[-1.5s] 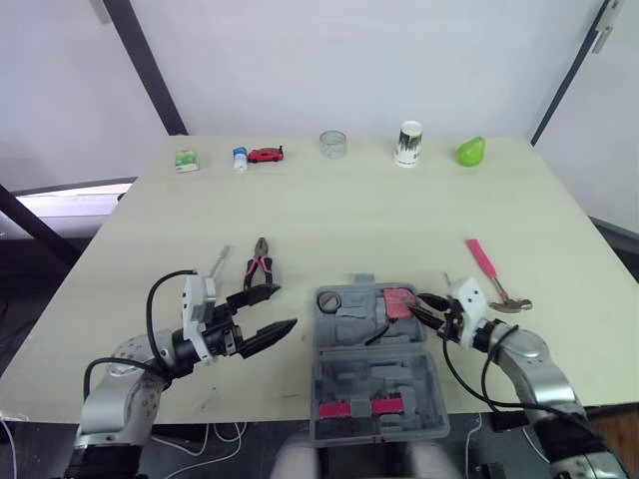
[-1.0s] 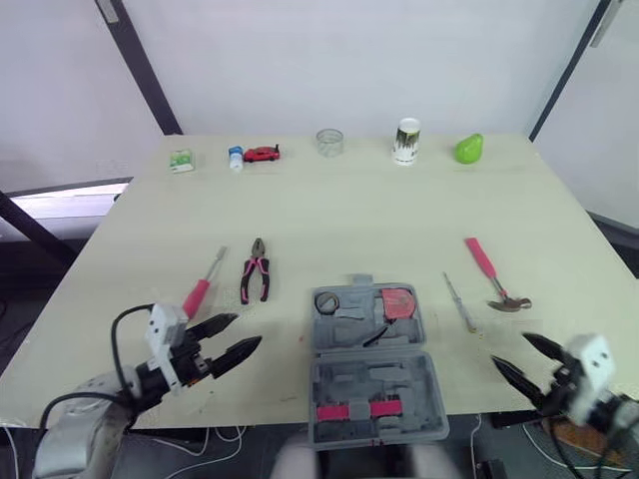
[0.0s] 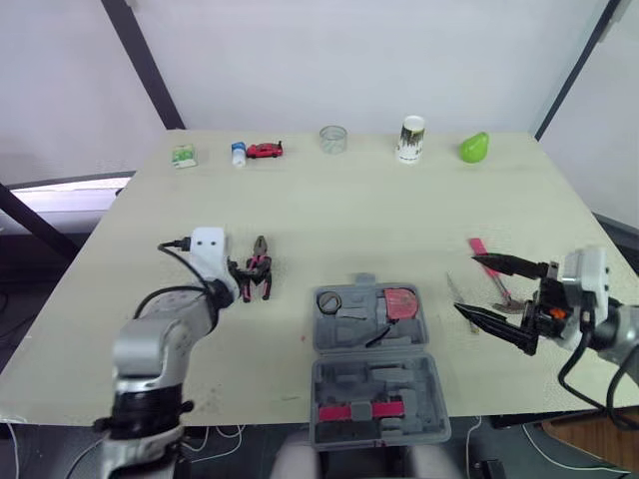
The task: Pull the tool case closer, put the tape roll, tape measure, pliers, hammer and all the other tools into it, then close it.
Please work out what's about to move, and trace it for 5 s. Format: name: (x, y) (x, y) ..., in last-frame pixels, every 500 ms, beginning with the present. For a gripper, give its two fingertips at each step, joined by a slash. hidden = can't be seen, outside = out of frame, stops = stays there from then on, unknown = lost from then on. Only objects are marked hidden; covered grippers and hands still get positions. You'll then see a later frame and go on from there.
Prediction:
pink and black pliers: (258, 268) (263, 266) (269, 264) (276, 270) (290, 275) (314, 280) (336, 286) (353, 300) (370, 314) (368, 322) (353, 327)
left gripper: (236, 265)/(270, 274) (249, 266)/(276, 270) (262, 267)/(282, 266) (278, 265)/(293, 274) (298, 265)/(307, 282) (322, 269)/(323, 292) (334, 272)/(331, 302) (302, 275)/(301, 310) (270, 278)/(271, 317) (258, 285)/(259, 328) (260, 295)/(260, 340)
right gripper: (471, 256)/(453, 304) (462, 253)/(446, 302) (453, 249)/(438, 299) (427, 256)/(414, 306) (400, 263)/(390, 307) (373, 273)/(368, 300) (355, 283)/(354, 297) (376, 297)/(375, 311) (398, 310)/(396, 325) (398, 318)/(396, 331) (383, 321)/(381, 333)

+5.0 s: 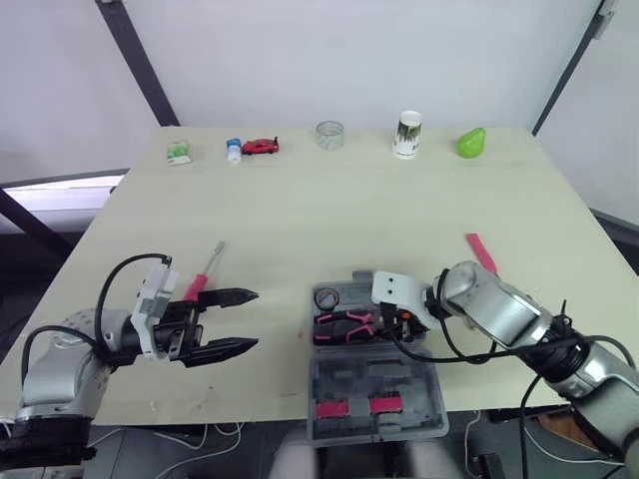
left gripper: (260, 295)/(260, 340) (261, 295)/(261, 340) (263, 295)/(263, 340) (265, 295)/(265, 341) (269, 298)/(270, 344) (258, 304)/(263, 343) (223, 312)/(239, 337) (189, 320)/(216, 331) (190, 321)/(219, 330) (245, 314)/(263, 335) (280, 330)/(289, 344)
right gripper: (383, 321)/(381, 333) (371, 317)/(369, 327) (359, 313)/(357, 320) (350, 312)/(348, 316) (353, 318)/(352, 322) (381, 324)/(375, 330) (445, 331)/(427, 341) (510, 337)/(479, 352) (533, 334)/(500, 354) (497, 314)/(475, 342) (462, 325)/(453, 342)

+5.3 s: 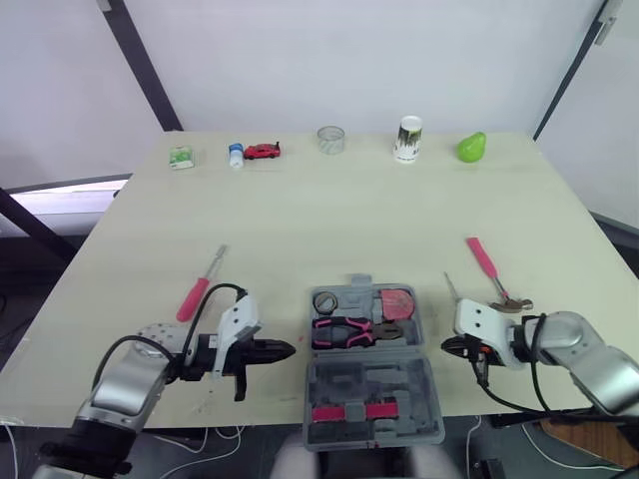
pink and black pliers: (354, 332) (354, 332) (351, 330) (352, 325) (353, 318) (354, 307) (354, 302) (358, 299) stops
grey tool case: (371, 365) (370, 365) (367, 363) (367, 357) (367, 348) (366, 336) (366, 330) (371, 327) stops
left gripper: (294, 348)/(297, 351) (303, 356)/(304, 360) (312, 352)/(312, 356) (315, 346)/(315, 349) (316, 338)/(316, 341) (317, 325)/(317, 328) (318, 319)/(318, 322) (322, 316)/(322, 319) (326, 315)/(326, 318) (326, 315)/(326, 318) (320, 308)/(320, 311)
right gripper: (442, 344)/(440, 347) (429, 348)/(427, 351) (414, 344)/(412, 347) (413, 339)/(411, 342) (412, 331)/(410, 334) (411, 322)/(409, 325) (410, 318)/(408, 321) (415, 313)/(413, 316) (418, 312)/(416, 315) (418, 312)/(416, 315) (422, 306)/(420, 309)

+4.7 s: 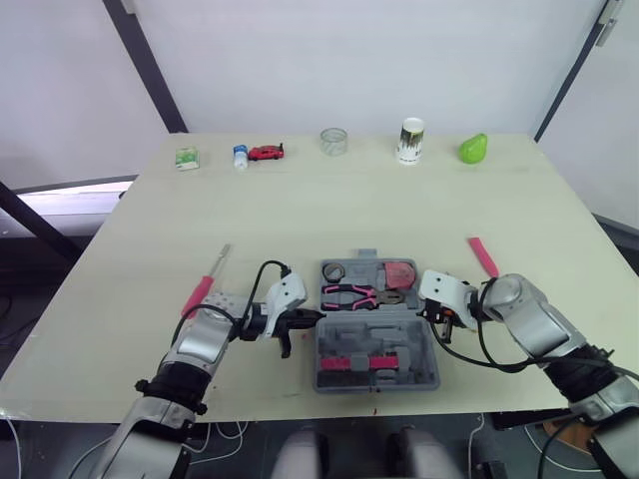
thin clear tester screwdriver: (463, 302) (463, 302) (462, 302) (461, 302) (461, 302) (463, 302) (462, 302) (463, 303) (462, 303) (459, 301) (461, 336)
left gripper: (326, 314)/(326, 317) (316, 304)/(317, 307) (307, 294)/(308, 297) (298, 283)/(299, 286) (214, 320)/(235, 331) (184, 331)/(211, 346) (256, 291)/(276, 315) (291, 276)/(307, 309) (304, 273)/(318, 312) (305, 280)/(313, 326) (305, 286)/(311, 336)
right gripper: (418, 312)/(416, 315) (425, 302)/(423, 305) (432, 291)/(430, 294) (438, 280)/(436, 283) (547, 322)/(519, 340) (593, 342)/(555, 363) (530, 300)/(498, 324) (492, 284)/(461, 304) (479, 288)/(446, 305) (467, 296)/(453, 304) (467, 338)/(458, 342)

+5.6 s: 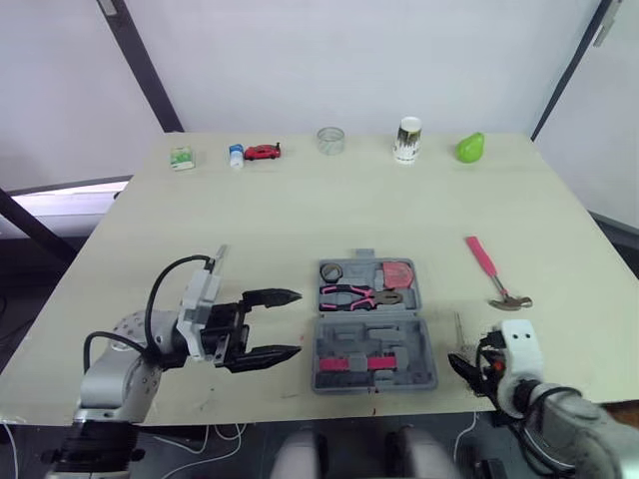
thin clear tester screwdriver: (463, 350) (464, 352) (477, 357) (506, 365) (515, 359) (495, 349) (483, 348) (464, 338) (433, 320) (402, 302) (374, 322)
left gripper: (303, 296)/(302, 348) (305, 305)/(303, 358) (301, 310)/(301, 365) (300, 313)/(302, 368) (301, 310)/(304, 364) (304, 307)/(306, 360) (300, 303)/(301, 353) (294, 295)/(293, 344) (289, 286)/(287, 335) (284, 277)/(281, 327) (262, 277)/(259, 324)
right gripper: (481, 345)/(447, 354) (464, 334)/(481, 366) (467, 340)/(499, 370) (492, 360)/(506, 376) (509, 354)/(506, 361) (495, 342)/(486, 347) (486, 333)/(463, 340) (467, 319)/(442, 330) (435, 306)/(419, 317) (402, 293)/(396, 304) (369, 315)/(366, 327)

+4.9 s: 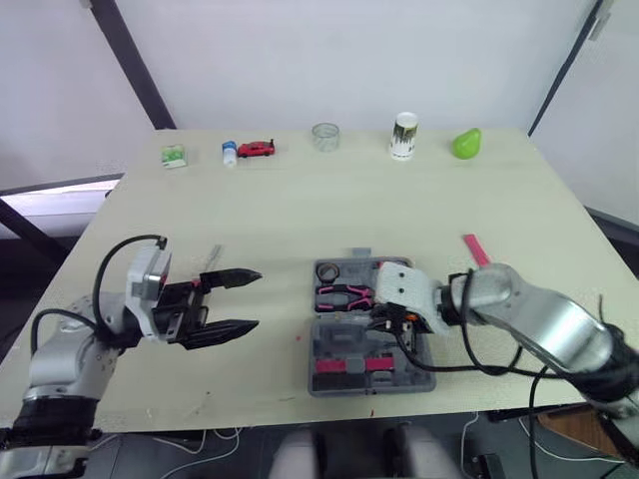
thin clear tester screwdriver: (374, 322) (369, 323) (364, 325) (358, 328) stops
left gripper: (263, 275)/(260, 322) (258, 286)/(254, 334) (255, 295)/(251, 344) (255, 297)/(251, 345) (257, 297)/(253, 346) (259, 296)/(255, 345) (262, 296)/(258, 345) (261, 296)/(260, 343) (259, 294)/(266, 334) (238, 300)/(255, 328) (196, 330)/(222, 347)
right gripper: (370, 314)/(367, 326) (362, 318)/(360, 328) (356, 320)/(354, 329) (350, 322)/(348, 332) (350, 317)/(347, 343) (352, 308)/(346, 338) (349, 307)/(344, 321) (359, 314)/(357, 318) (374, 296)/(373, 300) (434, 297)/(424, 305) (548, 345)/(513, 363)

